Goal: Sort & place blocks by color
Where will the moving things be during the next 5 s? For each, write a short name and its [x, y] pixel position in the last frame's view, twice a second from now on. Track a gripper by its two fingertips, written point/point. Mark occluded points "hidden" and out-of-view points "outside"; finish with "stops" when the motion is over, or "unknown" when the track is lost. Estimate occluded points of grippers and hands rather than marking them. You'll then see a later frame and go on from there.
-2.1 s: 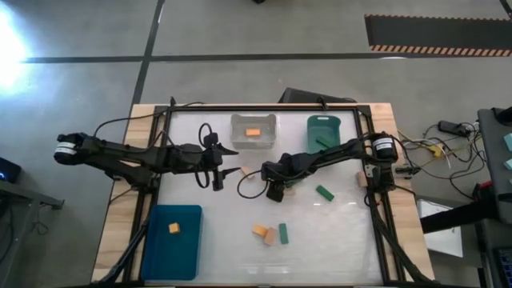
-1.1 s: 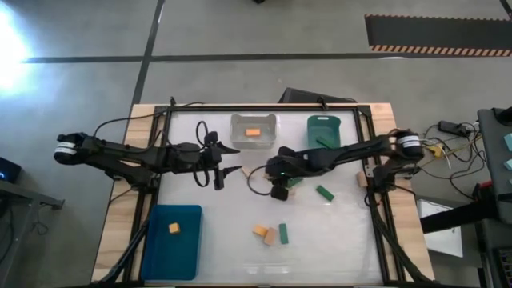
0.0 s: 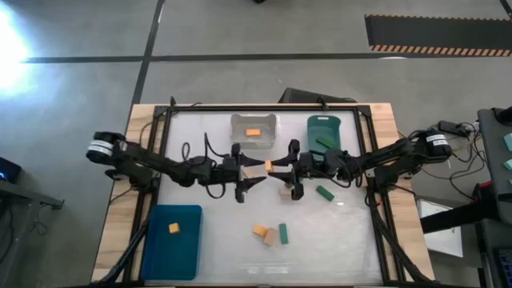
orange rectangular block: [269, 166] [269, 167] [269, 169] [270, 171] hidden hidden hidden hidden hidden hidden [185, 245]
robot's left gripper: [264, 163]/[266, 176] [273, 166]/[274, 179] [273, 169]/[274, 176] [270, 173]/[272, 179] [229, 198]/[230, 204] [185, 224]/[183, 232] [180, 242]/[177, 249] [180, 240]/[177, 248] [176, 235]/[173, 247] [209, 205]/[208, 217] [219, 162]/[221, 173]
robot's right gripper: [269, 171]/[269, 164] [269, 170]/[269, 164] [269, 171]/[269, 162] [274, 171]/[274, 157] [283, 163]/[284, 150] [280, 165]/[281, 153] [277, 168]/[279, 155] [278, 167]/[279, 155] [278, 167]/[279, 155] [278, 171]/[280, 159] [294, 177]/[296, 166]

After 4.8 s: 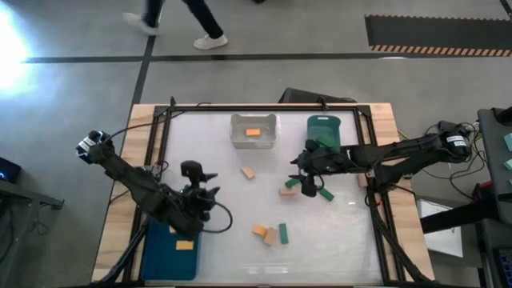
tan wooden block: [287, 191] [287, 191] [287, 191] hidden hidden [281, 167] hidden hidden hidden hidden [264, 123]
robot's left gripper: [218, 174]/[220, 186] [222, 144]/[222, 155] [239, 140]/[240, 151] [238, 138]/[240, 149] [238, 138]/[240, 149] [237, 140]/[240, 151] [229, 115]/[233, 125] [214, 100]/[220, 107] [211, 100]/[217, 103] stops
robot's right gripper: [289, 176]/[291, 164] [297, 182]/[298, 171] [291, 193]/[291, 182] [290, 196]/[291, 185] [290, 194]/[291, 189] [289, 188]/[289, 182] [277, 130]/[279, 124] [264, 102]/[266, 97] [256, 111]/[259, 108] [256, 119]/[260, 116] [271, 133]/[272, 129]

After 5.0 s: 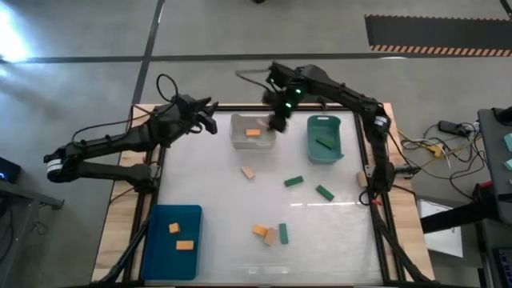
tan wooden block: [264, 123] [271, 158] [277, 165] stops
robot's right gripper: [271, 133]/[272, 129] [276, 162]/[277, 157] [280, 168]/[281, 162] [264, 135]/[267, 125] [248, 124]/[249, 116] [252, 135]/[253, 127] [253, 137]/[254, 130] [252, 131]/[252, 128] [246, 120]/[246, 120] [248, 130]/[248, 124] [253, 136]/[253, 128]

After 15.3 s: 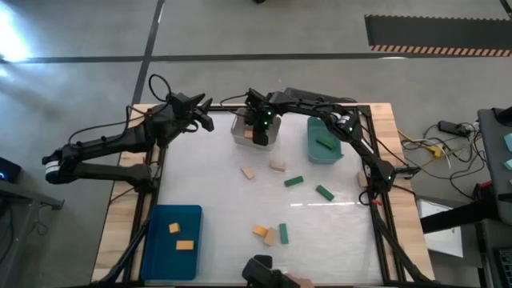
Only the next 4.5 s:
robot's right gripper: [253, 137]/[253, 132] [251, 133]/[252, 129] [250, 124]/[250, 124] [247, 127]/[247, 124] [248, 133]/[249, 125] [248, 135]/[249, 127] [250, 132]/[250, 130] [249, 125]/[249, 125] [250, 130]/[250, 130] [251, 125]/[251, 125]

